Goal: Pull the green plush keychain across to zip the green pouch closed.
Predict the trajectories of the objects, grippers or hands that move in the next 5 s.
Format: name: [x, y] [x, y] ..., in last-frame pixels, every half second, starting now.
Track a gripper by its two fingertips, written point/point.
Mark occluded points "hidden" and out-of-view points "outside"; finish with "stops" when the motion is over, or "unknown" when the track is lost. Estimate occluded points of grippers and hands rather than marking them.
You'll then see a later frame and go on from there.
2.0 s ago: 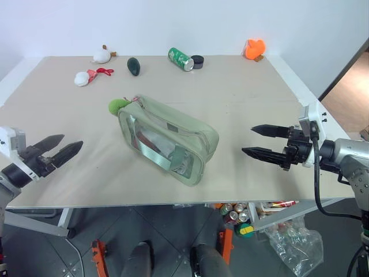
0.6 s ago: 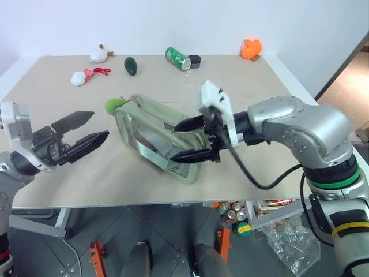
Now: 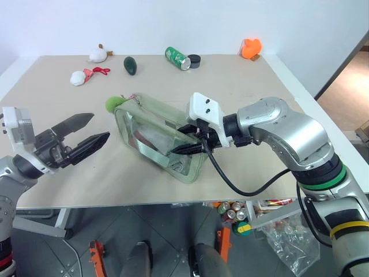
green zippered pouch: [164, 137] [168, 133] [183, 131] [180, 137] stops
green plush keychain: [116, 104] [115, 115] [127, 121] [127, 132] [129, 130] [126, 131] [127, 132] [126, 133] [126, 132] [126, 127] [126, 123]
left gripper: [94, 114]/[110, 133] [95, 114]/[111, 132] [95, 115]/[110, 132] [95, 115]/[110, 132] [110, 113]/[122, 133] [126, 119]/[134, 145] [128, 123]/[137, 148] [118, 123]/[128, 145] [113, 125]/[123, 142] [118, 123]/[124, 132] [123, 121]/[125, 123]
right gripper: [177, 130]/[171, 151] [189, 129]/[184, 138] [209, 121]/[205, 131] [201, 127]/[202, 140] [215, 99]/[217, 128] [229, 122]/[228, 148] [229, 131]/[227, 142] [229, 135]/[226, 139] stops

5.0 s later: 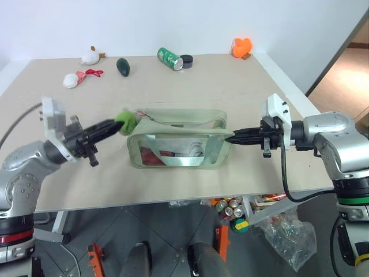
green zippered pouch: [178, 138] [178, 138] [178, 138] [178, 138] [178, 138] [178, 140] [178, 140] [179, 141] [183, 141] stops
green plush keychain: [126, 123] [145, 118] [158, 118] [158, 118] [158, 118] [157, 122] [157, 119] [158, 119] [163, 120] [165, 119] [165, 115]
left gripper: [123, 121]/[125, 123] [142, 119]/[143, 121] [145, 111]/[152, 128] [111, 92]/[124, 112] [131, 133]/[142, 151] [137, 139]/[139, 142] [137, 137]/[139, 140] [138, 137]/[141, 140] [143, 136]/[145, 138] [145, 136]/[147, 138] [145, 135]/[148, 138]
right gripper: [227, 135]/[225, 140] [227, 135]/[224, 140] [227, 135]/[224, 140] [227, 135]/[224, 140] [226, 136]/[223, 141] [226, 135]/[224, 142] [226, 129]/[223, 148] [237, 78]/[230, 109] [178, 99]/[177, 135] [167, 99]/[167, 135] [167, 113]/[167, 125]

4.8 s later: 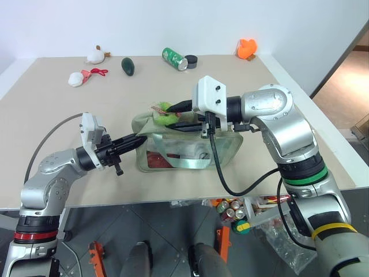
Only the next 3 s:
green zippered pouch: [186, 141] [186, 141] [191, 140] [196, 142] [197, 143] [196, 141] [195, 140]
green plush keychain: [165, 115] [164, 114] [236, 118] [262, 137] hidden hidden [259, 145]
left gripper: [145, 136]/[148, 138] [145, 135]/[148, 137] [150, 135]/[152, 138] [155, 137]/[157, 140] [156, 138]/[159, 141] [151, 133]/[156, 139] [145, 126]/[156, 137]
right gripper: [165, 111]/[165, 126] [170, 116]/[170, 123] [238, 116]/[237, 120] [263, 135]/[263, 138] [255, 149]/[255, 152] [260, 134]/[252, 147] [274, 121]/[259, 141]

